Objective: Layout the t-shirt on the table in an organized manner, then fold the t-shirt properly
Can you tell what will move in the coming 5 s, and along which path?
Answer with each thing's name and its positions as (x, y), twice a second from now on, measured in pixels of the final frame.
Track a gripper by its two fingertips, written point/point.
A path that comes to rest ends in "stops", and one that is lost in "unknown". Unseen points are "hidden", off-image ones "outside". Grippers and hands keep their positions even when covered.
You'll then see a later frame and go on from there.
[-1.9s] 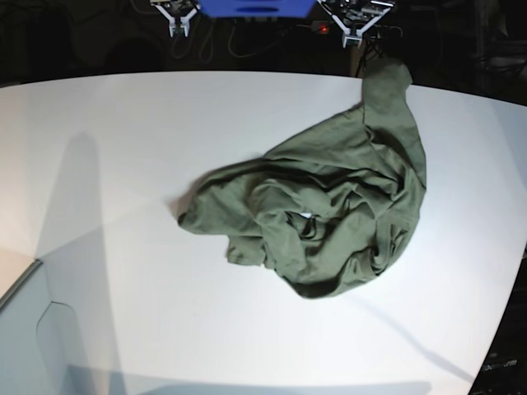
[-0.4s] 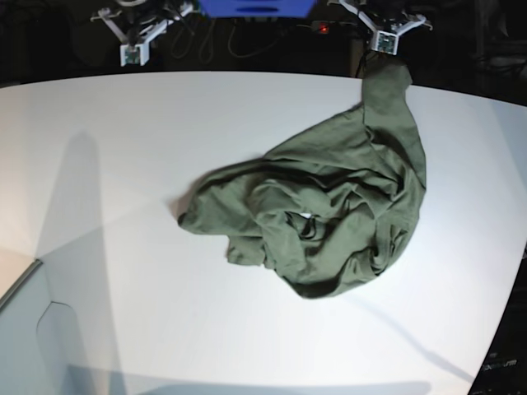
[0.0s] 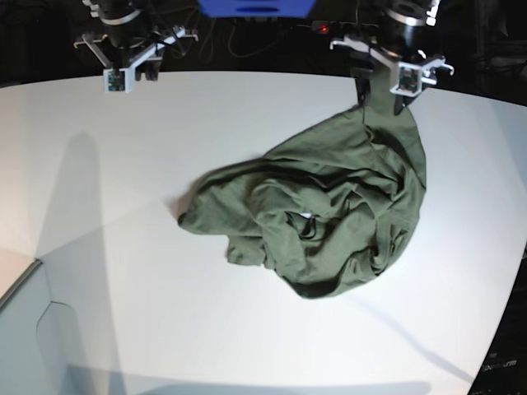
green t-shirt: (329, 197) (329, 197) (329, 197) (333, 197) (338, 194) (340, 202) (344, 217) (351, 240) (344, 246) stops
robot's left gripper: (392, 109)/(362, 103) (384, 144)/(346, 141) (412, 149)/(377, 153) (422, 174)/(420, 175) (499, 162)/(497, 163) (495, 152)/(494, 153) (516, 281)/(514, 282) outside (402, 347)/(378, 355) (398, 189)/(378, 199) (372, 153)/(355, 165)
robot's right gripper: (156, 75)/(142, 75) (163, 75)/(133, 75) (163, 76)/(133, 76) (160, 77)/(130, 78) (162, 81)/(131, 82) (162, 104)/(132, 104) (157, 111)/(126, 112) (156, 109)/(126, 110) (157, 117)/(126, 117) (157, 128)/(126, 128) (157, 128)/(126, 128)

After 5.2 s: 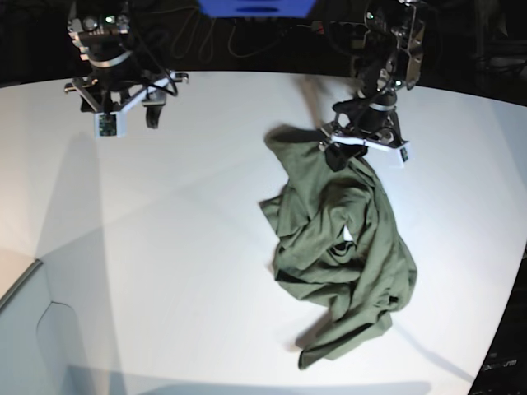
green t-shirt: (343, 244) (345, 236) (375, 241) (406, 246) (412, 246) (412, 246) (412, 246) (412, 246) (406, 241) (383, 215) (377, 212)
robot's left gripper: (354, 153)/(335, 164) (385, 160)/(385, 161) (509, 212)/(509, 213) outside outside outside/(519, 168) (418, 197)/(399, 208) (428, 182)/(412, 194) (380, 192)/(379, 193) (290, 141)/(289, 141) (297, 128)/(261, 124)
robot's right gripper: (155, 124)/(124, 125) (154, 127)/(123, 128) (215, 150)/(182, 156) (282, 168)/(251, 180) (320, 214)/(287, 227) (312, 220)/(280, 231) (263, 206)/(238, 216) (239, 181)/(204, 194) (239, 186)/(204, 199) (238, 213)/(203, 226) (252, 223)/(216, 237)

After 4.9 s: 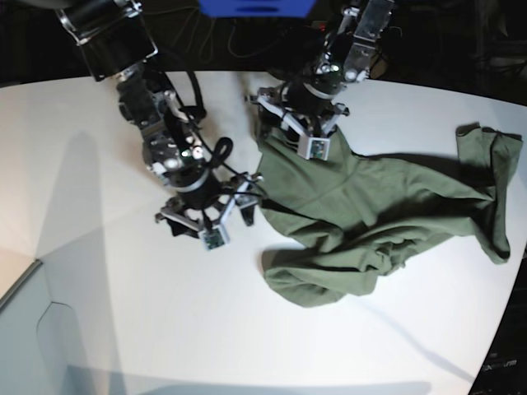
green t-shirt: (377, 211) (377, 212) (372, 213) (349, 214) (327, 211) (305, 204) (295, 200) (289, 197) (292, 211) (306, 268) (305, 350)
robot's left gripper: (292, 132)/(266, 130) (350, 115)/(312, 106) (451, 127)/(416, 132) (499, 111)/(470, 124) (473, 135)/(445, 150) (474, 116)/(449, 133) (470, 132)/(447, 148) (460, 136)/(459, 137) (504, 235)/(504, 235) (472, 350)/(471, 351) outside
robot's right gripper: (247, 224)/(211, 237) (279, 192)/(246, 211) (288, 187)/(256, 205) (256, 209)/(254, 210) (168, 210)/(166, 211) (162, 192)/(160, 192) (162, 184)/(161, 185) (157, 184)/(155, 185) (103, 235)/(101, 235) (112, 330)/(110, 330) outside

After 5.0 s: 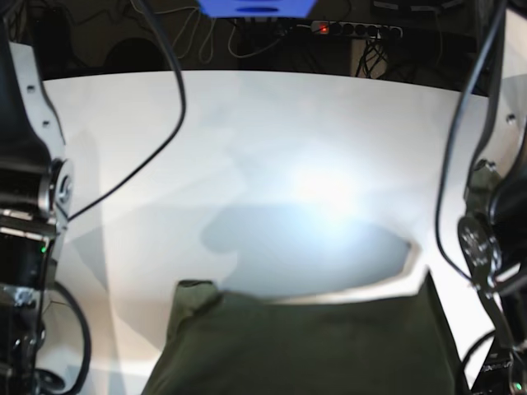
green t-shirt: (305, 350) (276, 304) (276, 253) (280, 222) (278, 214) (278, 214) (278, 214) (276, 214) (271, 214) stops
robot's left gripper: outside outside (486, 215)/(485, 216) (474, 171)/(474, 172) (458, 128)/(452, 141) (494, 125)/(486, 144) (486, 171)/(480, 192) (434, 179)/(424, 197) (443, 186)/(433, 204) (476, 158)/(465, 176) (483, 137)/(473, 155)
robot's right gripper: outside (44, 392)/(42, 391) (101, 205)/(99, 205) (108, 159)/(107, 159) (109, 138)/(84, 137) (108, 194)/(81, 193) (165, 200)/(140, 206) (138, 198)/(114, 201) (67, 201)/(44, 196) (72, 202)/(48, 197) (84, 189)/(59, 185)

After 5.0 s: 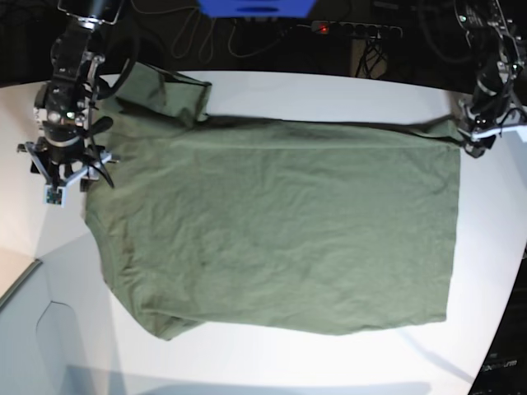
robot's left gripper: (483, 137)/(473, 155) (473, 142)/(469, 151) (473, 141)/(473, 141) (453, 107)/(453, 107) (468, 120)/(468, 120) (468, 126)/(467, 126) (467, 125)/(467, 126) (467, 125)/(467, 126) (486, 134)/(486, 135) (488, 119)/(488, 119) (488, 124)/(488, 125)
robot's right gripper: (84, 189)/(59, 185) (85, 157)/(61, 154) (87, 135)/(62, 133) (86, 130)/(62, 128) (103, 119)/(73, 120) (123, 90)/(91, 90) (131, 97)/(100, 96) (130, 91)/(128, 91) (103, 95)/(101, 95) (105, 96)/(103, 96) (111, 85)/(110, 84)

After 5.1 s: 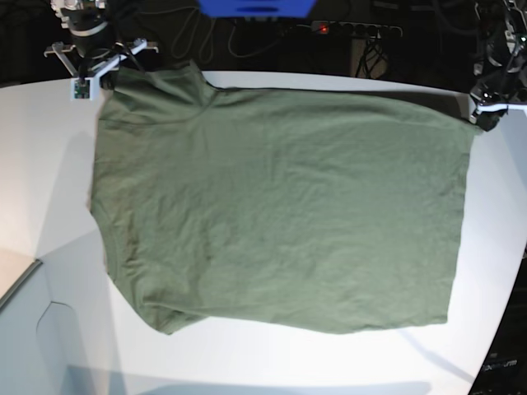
green t-shirt: (275, 205) (275, 205) (275, 205) (275, 204) (280, 185) (284, 171) (284, 171) (284, 171) (285, 171) (293, 170) (317, 171)
robot's left gripper: (486, 126)/(486, 126) (484, 107)/(478, 115) (498, 178)/(491, 190) (450, 190)/(441, 201) (468, 159)/(458, 168) (474, 136)/(462, 144) (472, 137)/(460, 145) (471, 137)/(460, 146) (471, 137)/(459, 145) (467, 139)/(456, 148) (466, 145)/(455, 154)
robot's right gripper: (112, 85)/(110, 85) (117, 84)/(101, 84) (97, 170)/(68, 167) (121, 200)/(97, 197) (114, 141)/(89, 140) (109, 145)/(81, 147) (136, 257)/(110, 257) (139, 254)/(115, 252) (127, 250)/(126, 250) (165, 222)/(164, 222) (230, 130)/(222, 138)

